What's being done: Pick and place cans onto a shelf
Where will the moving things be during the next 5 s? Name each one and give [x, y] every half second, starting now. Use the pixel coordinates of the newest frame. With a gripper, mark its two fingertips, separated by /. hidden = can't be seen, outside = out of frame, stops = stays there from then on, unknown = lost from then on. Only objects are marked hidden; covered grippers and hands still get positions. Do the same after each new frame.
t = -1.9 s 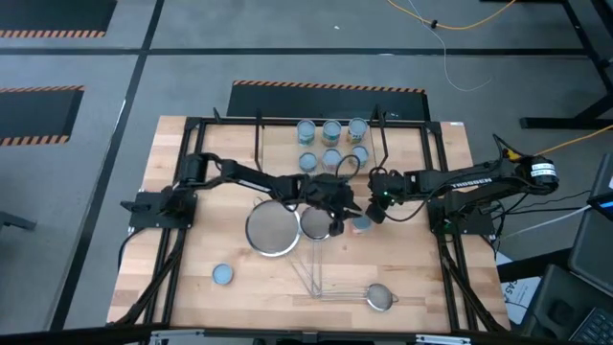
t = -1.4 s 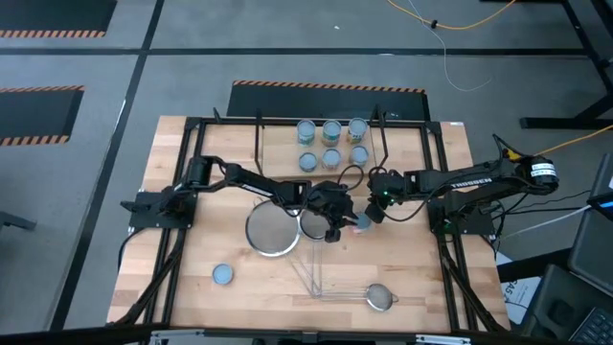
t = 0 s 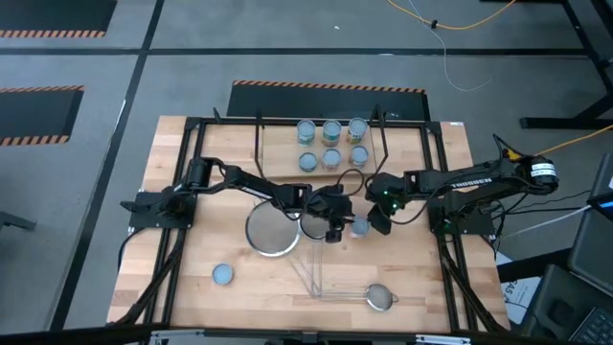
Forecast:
small can with orange label: [359, 227] [358, 229] [357, 231] [357, 231] [357, 231] [357, 231] [357, 231] [357, 231] [357, 230] hidden [328, 179]
robot's left gripper: [355, 217]/[355, 221] [361, 225]/[360, 230] [363, 240]/[361, 247] [361, 234]/[359, 243] [358, 233]/[356, 242] [367, 231]/[366, 240] [358, 233]/[356, 242] [357, 234]/[356, 241] [358, 237]/[357, 237] [359, 235]/[359, 236] [342, 214]/[342, 215]

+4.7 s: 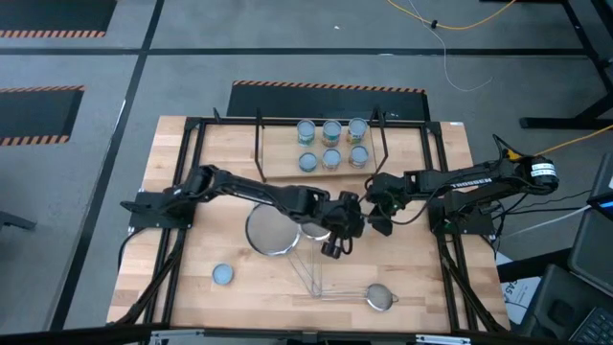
small can with orange label: hidden [328, 179] [306, 148] [289, 124] [288, 127] [286, 130] [286, 133] [286, 135] [285, 136] stops
robot's left gripper: [356, 231]/[356, 231] [328, 193]/[328, 193] [303, 146]/[303, 146] [292, 130]/[292, 130] [290, 134]/[290, 134] [293, 133]/[293, 134] [293, 140]/[293, 140] [291, 138]/[291, 139] stops

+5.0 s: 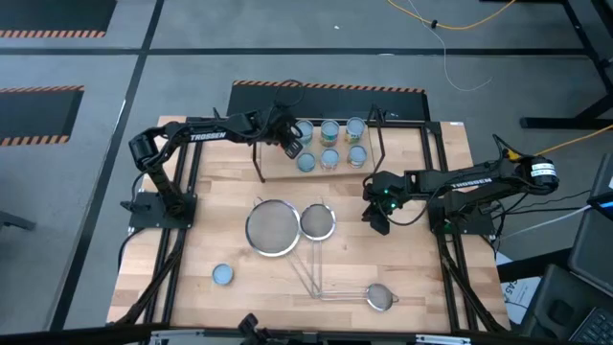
robot's left gripper: [290, 134]/[294, 138] [298, 116]/[302, 121] [286, 121]/[290, 126] [286, 139]/[289, 144] [286, 139]/[288, 143] [283, 143]/[283, 143] stops

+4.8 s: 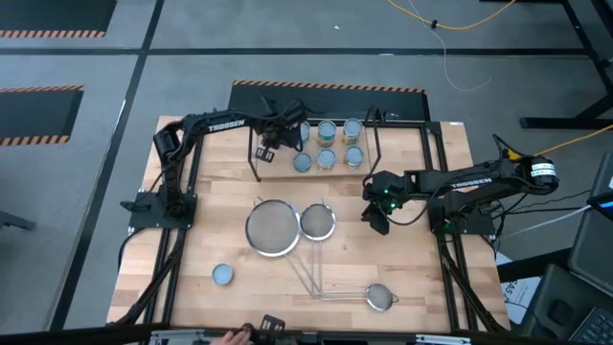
robot's left gripper: [277, 139]/[275, 142] [284, 155]/[284, 159] [263, 215]/[264, 218] [245, 252]/[249, 259] [236, 275]/[240, 283] [227, 278]/[231, 285] [223, 278]/[226, 284] [224, 278]/[225, 280] [238, 292]/[238, 292] [283, 256]/[283, 256] [289, 179]/[289, 179]

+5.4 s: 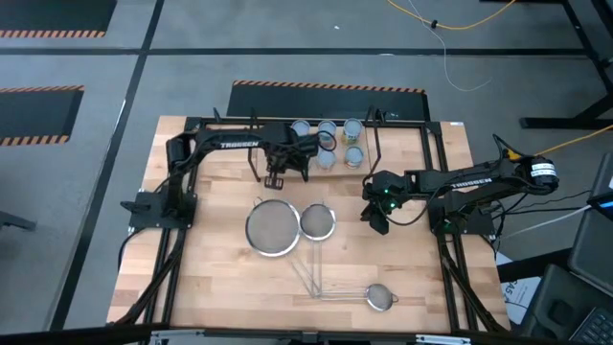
robot's left gripper: [276, 168]/[276, 168] [274, 169]/[274, 169] [275, 167]/[274, 171] [275, 168]/[274, 172] [279, 163]/[278, 167] [291, 145]/[291, 149] [256, 141]/[256, 147] [228, 141]/[228, 147] [237, 163]/[237, 168] [234, 181]/[234, 186] [234, 186]/[234, 191]

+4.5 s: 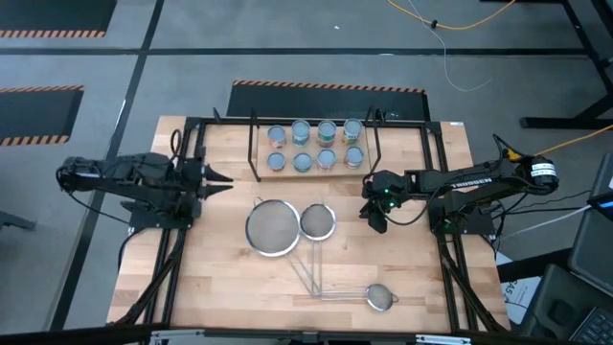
robot's right gripper: [360, 217]/[360, 212] [359, 217]/[360, 212] [352, 213]/[351, 208] [413, 189]/[409, 182] [453, 197]/[449, 190] [425, 203]/[422, 197] [400, 198]/[399, 192] [387, 202]/[386, 196] [383, 200]/[382, 194] [382, 194]/[382, 189] [382, 194]/[382, 188]

